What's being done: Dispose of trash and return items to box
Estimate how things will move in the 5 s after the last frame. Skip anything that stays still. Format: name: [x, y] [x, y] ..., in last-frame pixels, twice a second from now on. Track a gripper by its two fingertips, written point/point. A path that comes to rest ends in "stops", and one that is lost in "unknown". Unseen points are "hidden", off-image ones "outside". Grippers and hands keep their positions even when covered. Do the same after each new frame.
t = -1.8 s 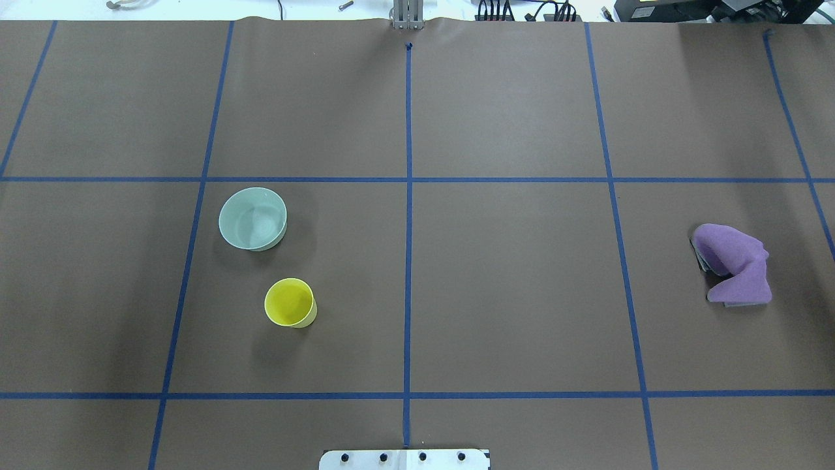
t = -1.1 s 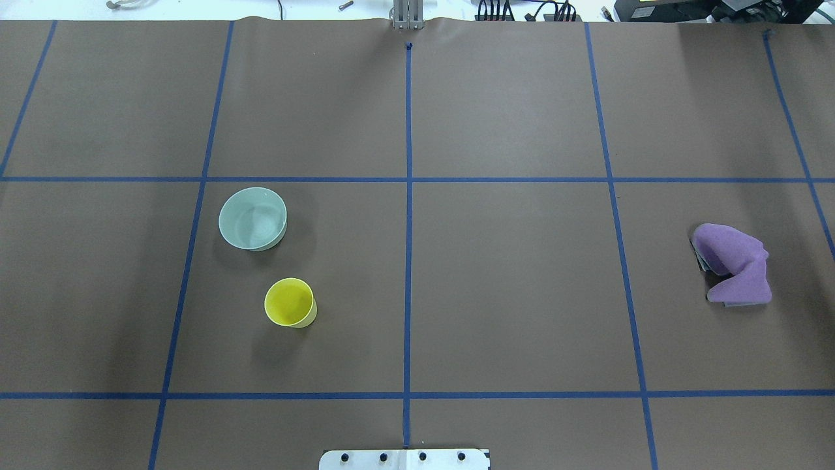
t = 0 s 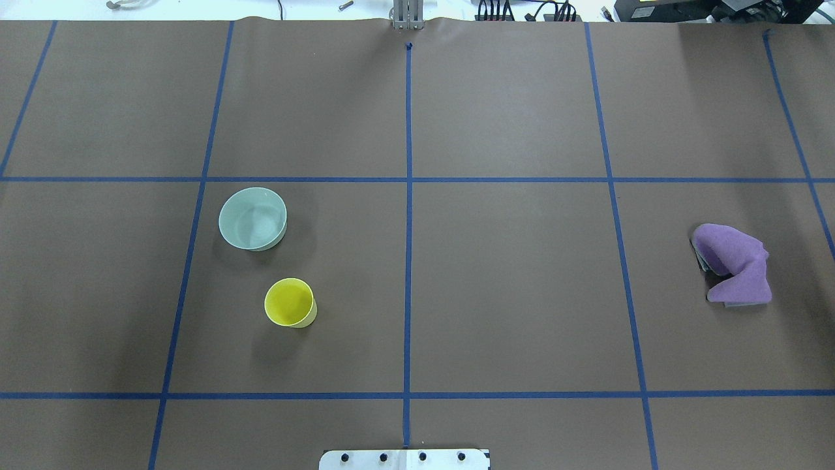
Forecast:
pale green bowl: [253, 219] [253, 219] [253, 219] [253, 219] [253, 219] [252, 218] [224, 199] [197, 179] [177, 166] hidden hidden
robot's left gripper: outside outside outside [28, 191]/[86, 181] [146, 215]/[194, 199] [205, 225]/[248, 209] [223, 235]/[248, 226] [214, 223]/[215, 223] [90, 165]/[90, 164] outside outside
robot's right gripper: outside outside outside outside outside outside outside outside outside outside [819, 164]/outside

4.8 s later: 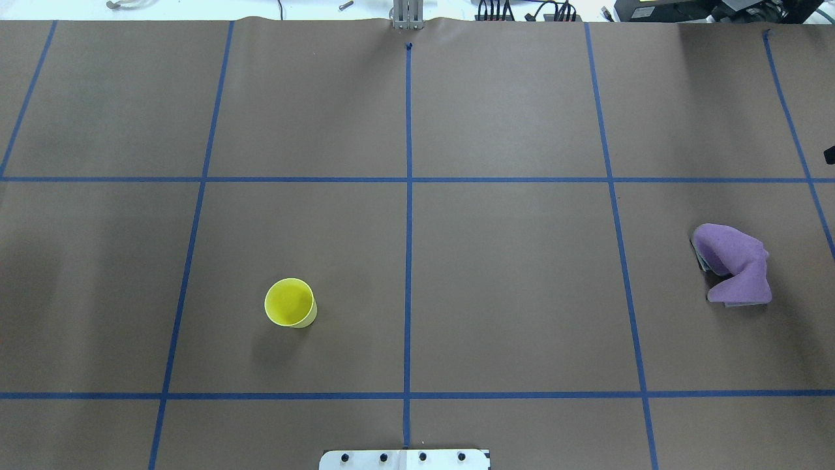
purple cloth: [733, 265] [733, 265] [733, 265] [733, 265] [733, 265] [733, 265] [733, 265] [734, 263] [739, 240] [770, 208] hidden
robot's left gripper: outside outside outside outside outside outside outside outside outside outside/[46, 143] [120, 217]/[169, 195]
robot's right gripper: [828, 160]/outside [807, 171]/outside [791, 185]/outside [788, 188]/outside [780, 196]/[830, 198] [748, 228]/[797, 225] [733, 247]/[777, 242] [736, 250]/[758, 247] [739, 233]/[741, 233] [787, 193]/[790, 193] outside

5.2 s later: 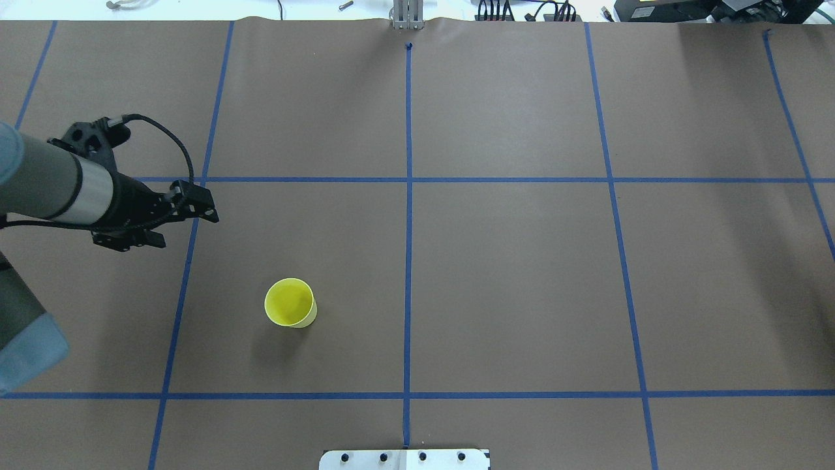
yellow cup: [291, 303] [291, 303] [291, 303] [296, 303] [281, 286] [161, 216] [25, 138] hidden hidden hidden hidden
robot's left gripper: [166, 240]/[214, 217] [233, 297]/[281, 278] [251, 320]/[295, 304] [276, 314]/[285, 310] [265, 300]/[266, 299] [184, 241]/[186, 240] outside outside outside outside outside
robot's right gripper: outside outside outside outside outside outside outside outside outside [809, 171]/outside [763, 184]/[818, 191]

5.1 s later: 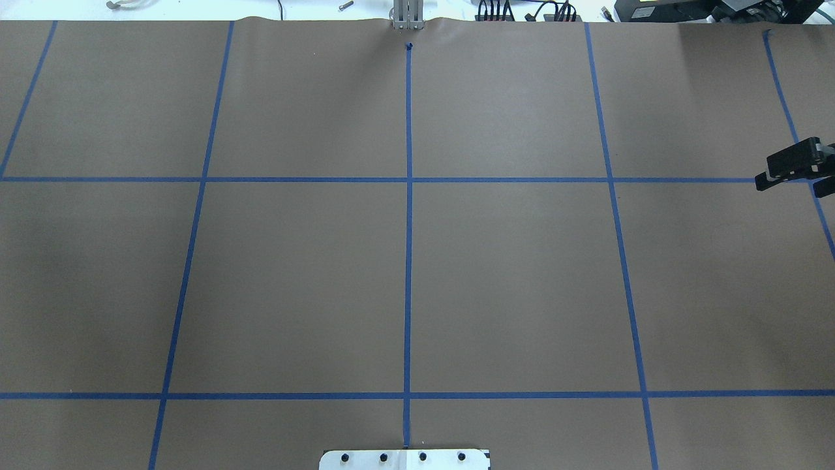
robot's right gripper: [759, 185]/[814, 191] [746, 189]/[801, 195] [745, 190]/[799, 195] [744, 190]/[799, 194] [754, 196]/[809, 201] [806, 191]/outside outside outside outside outside outside

